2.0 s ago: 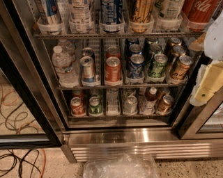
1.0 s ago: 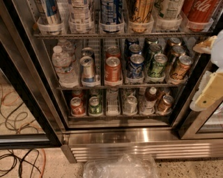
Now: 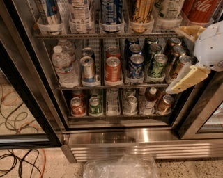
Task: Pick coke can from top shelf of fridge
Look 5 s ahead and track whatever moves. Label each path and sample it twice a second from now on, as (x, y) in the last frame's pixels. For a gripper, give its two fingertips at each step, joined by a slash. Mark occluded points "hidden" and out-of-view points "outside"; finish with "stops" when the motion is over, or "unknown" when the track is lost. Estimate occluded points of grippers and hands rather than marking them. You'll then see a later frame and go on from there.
robot gripper: (167, 91)/(175, 30) (164, 91)/(176, 30) (139, 96)/(164, 44) (114, 100)/(150, 56) (106, 94)/(145, 52) (105, 94)/(147, 55) (111, 90)/(160, 60) (129, 89)/(178, 66) (134, 89)/(184, 67) (133, 86)/(184, 66) (134, 83)/(189, 67)

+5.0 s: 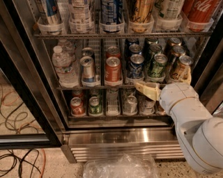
robot gripper: (134, 83)/(189, 67) (133, 81)/(189, 68) (130, 70)/(183, 66) (129, 59)/(180, 63) (134, 59)/(186, 65) (140, 58)/(192, 67) (147, 59)/(205, 68) (150, 63)/(215, 66) (150, 59)/(215, 66) (160, 48)/(221, 63) (164, 41)/(222, 59)

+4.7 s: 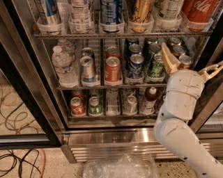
robot gripper: (163, 44)/(222, 62) (165, 39)/(222, 57) (166, 34)/(222, 53) (166, 33)/(222, 49) (166, 35)/(222, 48) (166, 29)/(222, 43) (164, 22)/(222, 37) (165, 14)/(222, 29) (171, 9)/(222, 24) (176, 7)/(222, 20) (180, 6)/(222, 17)

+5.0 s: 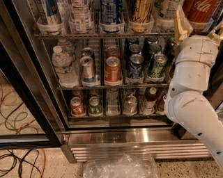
robot gripper: (180, 6)/(222, 17) (185, 5)/(222, 13) (188, 4)/(222, 11) (189, 2)/(222, 12) (190, 1)/(222, 12) (189, 0)/(222, 10) (188, 0)/(222, 8) (187, 0)/(222, 5) (186, 0)/(222, 1) (188, 0)/(222, 2) (190, 0)/(222, 2)

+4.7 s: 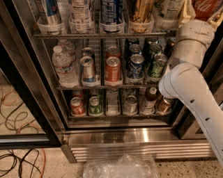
red Coca-Cola can: (204, 9) (205, 9) (205, 8) (206, 8) (207, 6) (210, 1) (211, 0) (211, 1) (210, 4) (210, 5) (214, 0)
robot gripper: (189, 0)/(222, 2) (191, 0)/(222, 2) (192, 0)/(222, 1) (193, 0)/(222, 1) (195, 0)/(222, 0) (197, 0)/(222, 0) (198, 0)/(222, 0) (198, 0)/(222, 0) (197, 0)/(222, 1) (196, 0)/(222, 1) (199, 0)/(222, 0)

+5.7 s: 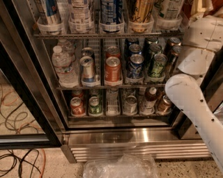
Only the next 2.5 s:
red Coca-Cola can: (217, 0) (212, 3) (202, 11) (189, 25) (179, 42) (168, 60)
red Coca-Cola can: (195, 5) hidden hidden hidden hidden (200, 8)
robot gripper: (200, 0)/(222, 0) (193, 0)/(222, 0) (181, 9)/(218, 7) (167, 25)/(209, 20) (156, 44)/(198, 38) (145, 64)/(188, 56)

